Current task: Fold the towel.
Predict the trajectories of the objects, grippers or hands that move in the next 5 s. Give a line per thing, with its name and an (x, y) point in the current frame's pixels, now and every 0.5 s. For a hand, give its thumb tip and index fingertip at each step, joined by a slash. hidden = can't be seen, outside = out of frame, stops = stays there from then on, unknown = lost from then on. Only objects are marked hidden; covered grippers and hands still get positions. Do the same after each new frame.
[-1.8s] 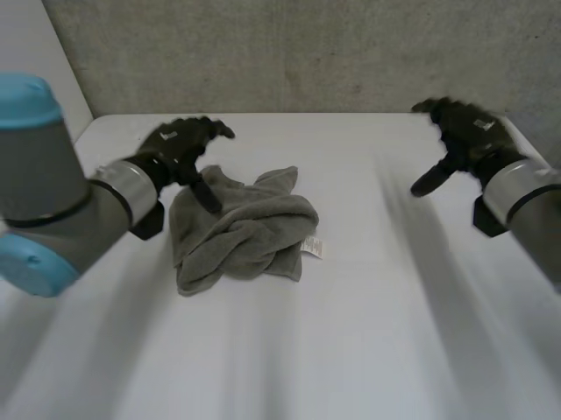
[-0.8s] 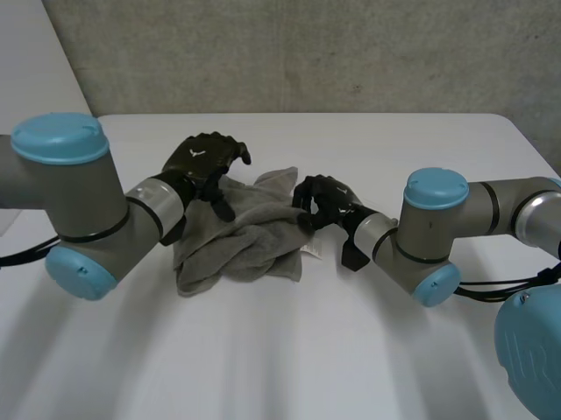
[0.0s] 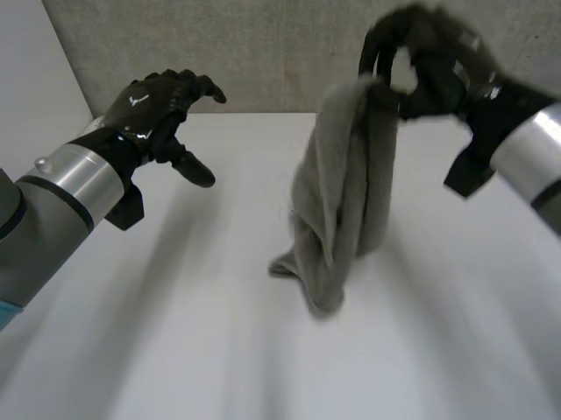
gray towel: (340, 194) (340, 261) (343, 259) (342, 255) (350, 222) (321, 244) (333, 260) (337, 262) (335, 258) (318, 255) (301, 254)
left hand: (209, 181)/(224, 101) (231, 241)/(249, 174) (271, 307)/(295, 241) (279, 293)/(297, 263) (255, 178)/(266, 160) (234, 232)/(244, 201) (272, 290)/(289, 231) (302, 334)/(323, 267) (297, 303)/(308, 274) (265, 270)/(274, 249) (239, 252)/(247, 231)
right hand: (373, 94)/(365, 77) (337, 280)/(291, 194) (423, 298)/(384, 219) (391, 258)/(372, 220) (364, 183)/(344, 154) (322, 198)/(308, 168) (388, 268)/(369, 209) (411, 283)/(384, 222) (401, 272)/(380, 245) (382, 267)/(365, 249) (358, 274)/(344, 254)

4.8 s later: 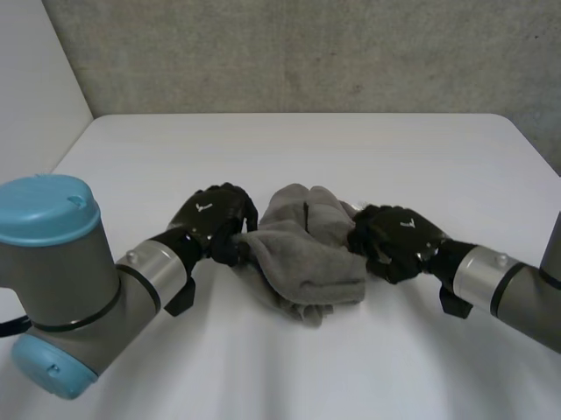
gray towel: (305, 254) (295, 254) (279, 175) (269, 120) (275, 162) (282, 204) (286, 237) (285, 239) (280, 232) (276, 227) (288, 227)
left hand: (244, 252)/(252, 231) (233, 252)/(238, 232) (199, 156)/(212, 133) (171, 89)/(190, 65) (171, 141)/(186, 120) (171, 193)/(181, 175) (165, 227)/(171, 212) (154, 209)/(158, 195) (154, 207)/(159, 192) (155, 210)/(161, 195) (158, 225)/(168, 207)
right hand: (371, 266)/(354, 248) (340, 287)/(328, 262) (353, 187)/(338, 165) (365, 119)/(347, 99) (370, 178)/(356, 154) (376, 237)/(365, 210) (382, 292)/(373, 259) (389, 315)/(373, 285) (405, 290)/(380, 262) (421, 269)/(398, 243) (441, 262)/(428, 245)

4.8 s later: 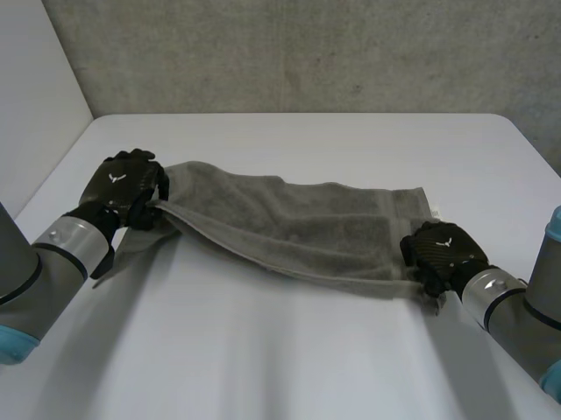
gray towel: (280, 232) (298, 220) (292, 214) (289, 166) (276, 134) (274, 153) (288, 213) (285, 61) (288, 187) (303, 216) (308, 220)
left hand: (159, 214)/(164, 199) (158, 241)/(174, 217) (147, 208)/(157, 190) (133, 123)/(140, 106) (140, 107)/(148, 89) (120, 105)/(128, 87) (122, 134)/(128, 121) outside (142, 186)/(151, 172) (150, 189)/(159, 175) (158, 188)/(167, 173)
right hand: (424, 284)/(409, 264) (465, 228)/(455, 215) (469, 204)/(459, 192) (458, 103)/(445, 86) (425, 108)/(410, 85) (445, 139)/(433, 118) (448, 157)/(437, 144) outside (445, 182)/(435, 171) (450, 195)/(437, 181) (448, 187)/(436, 172)

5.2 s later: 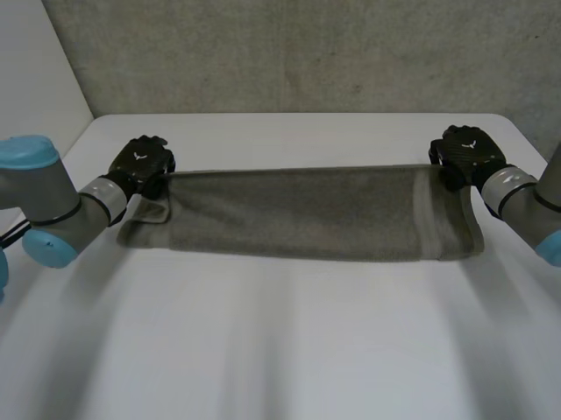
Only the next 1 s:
gray towel: (307, 214) (302, 217) (291, 211)
left hand: (161, 186)/(170, 171) (163, 187)/(171, 171) (150, 156)/(165, 101)
right hand: (444, 178)/(435, 163) (436, 187)/(423, 168) (444, 187)/(426, 130)

